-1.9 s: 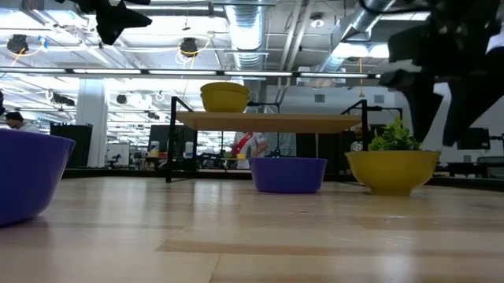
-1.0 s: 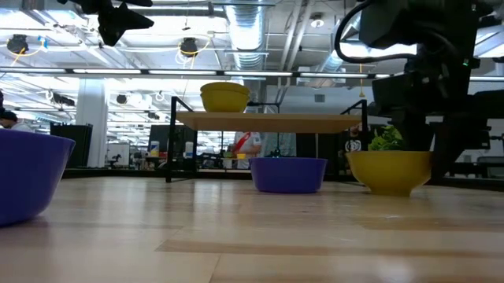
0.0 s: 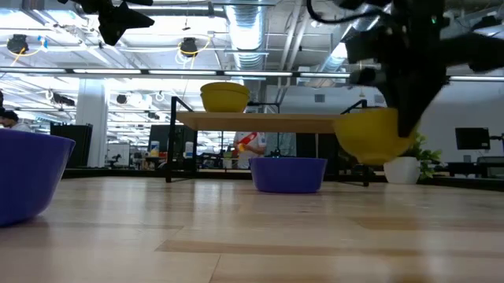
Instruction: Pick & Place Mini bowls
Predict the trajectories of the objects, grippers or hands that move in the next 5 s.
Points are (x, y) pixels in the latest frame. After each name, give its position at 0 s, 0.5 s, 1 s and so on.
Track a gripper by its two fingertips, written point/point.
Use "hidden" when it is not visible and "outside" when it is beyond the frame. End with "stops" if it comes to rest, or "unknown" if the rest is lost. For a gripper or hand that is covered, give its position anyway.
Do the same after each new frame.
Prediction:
yellow bowl: (376, 136) hidden hidden hidden (259, 8) (252, 14) (240, 31) (231, 54) (228, 72) stops
robot's right gripper: (396, 137)/(395, 137) (352, 51)/(352, 51) outside outside outside (258, 14)/(258, 14) (242, 41)/(242, 41) (236, 64)/(236, 64) (236, 80)/(236, 80) stops

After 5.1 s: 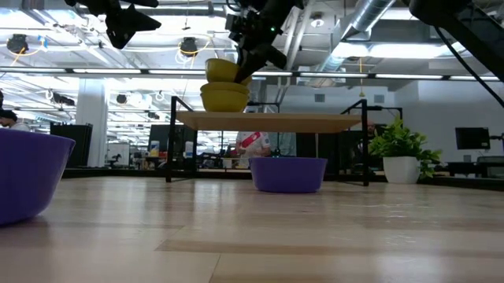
yellow bowl: (227, 75) (225, 78) (223, 79) (224, 85) (224, 92) stops
robot's right gripper: (236, 80)/(235, 79) (237, 81)/(235, 79) (233, 78)/(231, 75) (236, 76)/(233, 70) (238, 62)/(234, 55) (245, 65)/(245, 62) (241, 81)/(242, 78) (244, 83)/(244, 81) (244, 70)/(245, 68) (297, 18)/(294, 24) outside

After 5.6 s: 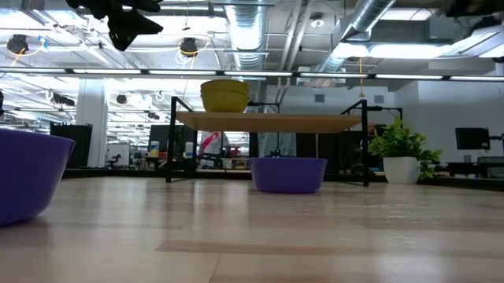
purple bowl: hidden hidden hidden hidden hidden (480, 155) (394, 71) (320, 16) (328, 40) (313, 57) (305, 87)
robot's left gripper: (163, 26)/(158, 6) (166, 33)/(162, 14) (168, 30)/(164, 10) (168, 29)/(165, 8) (169, 28)/(165, 7) (168, 25)/(163, 4) (161, 10)/outside (154, 0)/outside (154, 1)/outside (155, 3)/outside (161, 16)/outside
robot's right gripper: outside outside outside outside outside outside (381, 46)/(381, 46) outside (329, 30)/(329, 30) (319, 52)/(319, 52) (308, 88)/(308, 88)

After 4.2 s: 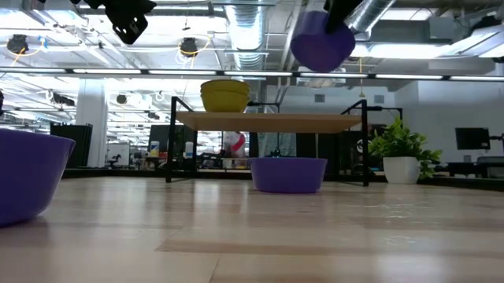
purple bowl: (323, 42) (307, 67) (303, 101) (296, 105) stops
robot's left gripper: (154, 1)/outside (158, 10)/outside (161, 16)/outside stops
robot's right gripper: (326, 35)/(326, 35) (312, 66)/(312, 66) (309, 100)/(309, 100) (302, 104)/(302, 104) (304, 109)/(304, 109) (305, 109)/(303, 109) (295, 82)/(293, 83) (293, 22)/(286, 30) outside/(291, 5) (304, 50)/(287, 59) (317, 123)/(300, 127)

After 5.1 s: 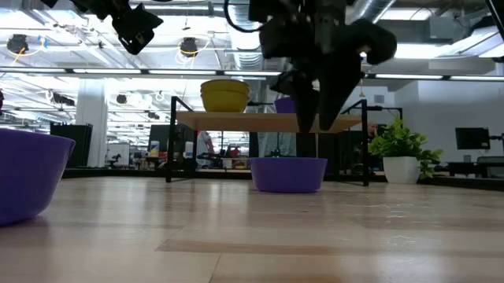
purple bowl: (288, 175) (288, 175) (288, 175) (287, 175) (277, 137) (279, 106) (284, 78) (289, 57) (294, 54) (296, 66) (295, 82)
robot's right gripper: (320, 133)/(303, 136) (320, 158)/(303, 158) (320, 182)/(304, 180) (309, 191)/(303, 190) (301, 156)/(301, 156) outside outside (309, 75)/(309, 75) (296, 53)/(296, 53) (296, 65)/(296, 65) (296, 86)/(296, 86)

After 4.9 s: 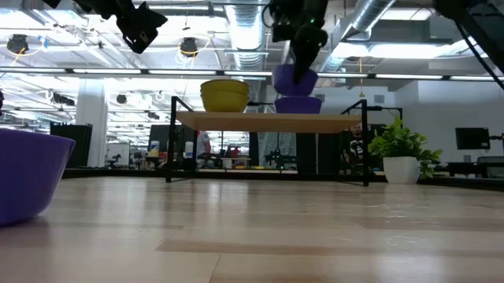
purple bowl: (295, 80) (298, 87) (298, 91) (298, 94) (298, 99) (298, 105) stops
robot's left gripper: (166, 15)/outside (168, 16)/outside (168, 17)/outside (168, 17)/outside (168, 17)/outside (168, 17)/outside (167, 17)/outside (168, 17)/outside (169, 14)/outside (170, 11)/outside (174, 5)/outside
robot's right gripper: (295, 83)/(295, 83) (299, 92)/(299, 92) (299, 97)/(299, 97) (297, 97)/(297, 97) (299, 94)/(299, 95) (293, 75)/(293, 77) (285, 26)/(282, 35) outside outside outside/(357, 2) outside/(378, 7)

